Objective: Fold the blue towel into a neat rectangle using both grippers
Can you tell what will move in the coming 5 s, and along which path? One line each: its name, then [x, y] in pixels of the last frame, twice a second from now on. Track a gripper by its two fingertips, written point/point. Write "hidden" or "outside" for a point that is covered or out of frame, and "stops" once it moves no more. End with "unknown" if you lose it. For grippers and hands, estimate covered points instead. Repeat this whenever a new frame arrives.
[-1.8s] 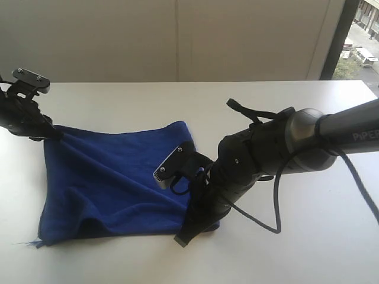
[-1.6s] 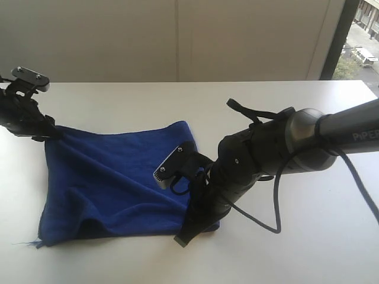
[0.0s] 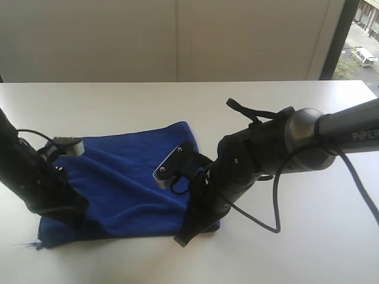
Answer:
blue towel: [121, 186] [117, 189] [115, 191] stops
robot's left gripper: [86, 191]/[88, 192] [68, 205]/[70, 205] [52, 198]/[54, 199] [65, 189]/[67, 189] [36, 213]/[38, 214] [34, 205]/[37, 206] [44, 212]/[46, 213] [30, 223]/[33, 223] [47, 113]/[49, 113] [82, 127]/[84, 128] [82, 126]/[84, 126]
robot's right gripper: [196, 218]/[196, 218] [196, 218]/[196, 218] [198, 222]/[199, 222] [199, 223]/[199, 223] [199, 223]/[199, 223] [199, 223]/[199, 223] [199, 223]/[200, 223] [200, 223]/[200, 223] [196, 201]/[196, 201] [201, 216]/[201, 216] [201, 214]/[201, 214]

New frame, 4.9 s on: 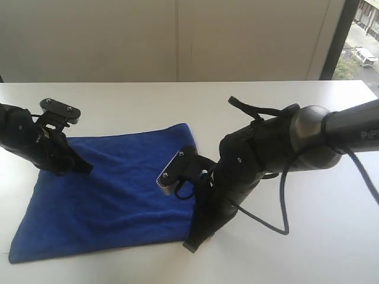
blue towel: [114, 192] [114, 192] [114, 192] [114, 192] [156, 179] [196, 181] [216, 198] [210, 197] [187, 192] [182, 187] [180, 186]
robot's left gripper: [86, 126]/[88, 127] [51, 97]/[54, 97] [38, 164]/[40, 164] [33, 168]/[36, 168] [34, 168]/[36, 168] [34, 167]/[36, 167] [35, 171]/[38, 172] stops
robot's right gripper: [203, 222]/[204, 222] [182, 124]/[182, 124] [189, 126]/[189, 125] [183, 132]/[183, 132] [241, 141]/[241, 141] [293, 184]/[293, 184] [290, 201]/[290, 201] [228, 211]/[228, 210] [189, 202]/[190, 202] [173, 183]/[173, 183] [135, 227]/[135, 227]

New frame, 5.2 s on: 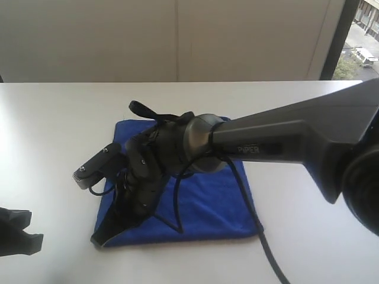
robot's left gripper: [35, 174]/[37, 175] [35, 172]/[38, 172] [82, 114]/[84, 116] [113, 199]/[111, 207] [120, 182]/[113, 215] [123, 178]/[118, 210] [122, 182]/[117, 215] [112, 180]/[109, 212] [119, 168]/[119, 202] [118, 184]/[115, 217] [115, 203]/[115, 207]
robot's right gripper: [128, 222]/[128, 222] [121, 186]/[121, 186] [243, 162]/[243, 161] [262, 221]/[262, 221] [258, 239]/[253, 208] [257, 247]/[250, 216] [256, 243]/[251, 221] [258, 244]/[253, 223] [258, 245]/[253, 224] [258, 245]/[254, 224] [262, 240]/[262, 239]

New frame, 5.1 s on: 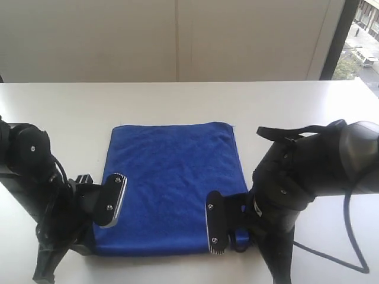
blue towel: [172, 191] [174, 213] [176, 199] [177, 186] [178, 181] [176, 173] [172, 170] stops
robot's left gripper: [112, 207]/[111, 211] [102, 218]/[102, 222] [113, 174]/[113, 178] [120, 117]/[122, 121] [132, 94]/[134, 97] [121, 99]/[123, 102] [123, 111]/[125, 113] [79, 66]/[106, 90] [79, 89]/[81, 91] [102, 104]/[104, 105] [123, 126]/[124, 127]
robot's right gripper: [265, 244]/[265, 242] [264, 271]/[264, 269] [256, 211]/[256, 210] [253, 162]/[254, 161] [254, 151]/[254, 150] [246, 149]/[247, 148] [235, 146]/[236, 145] [232, 134]/[247, 115] [260, 85]/[261, 84] [255, 114]/[256, 114] [236, 111]/[237, 111]

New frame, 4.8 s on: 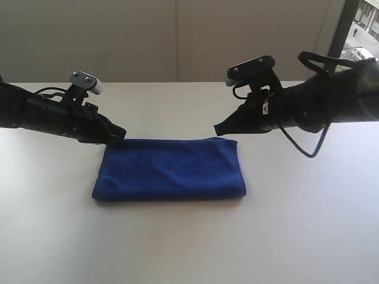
robot's left gripper: [118, 115]/[120, 115] [122, 125]/[123, 125] [116, 119]/[118, 119] [66, 77]/[68, 78] outside outside outside outside outside outside outside
robot's right gripper: [242, 119]/[242, 119] [235, 116]/[235, 115] [233, 113]/[233, 113] [267, 90]/[267, 90] [333, 140]/[334, 140] outside outside stops

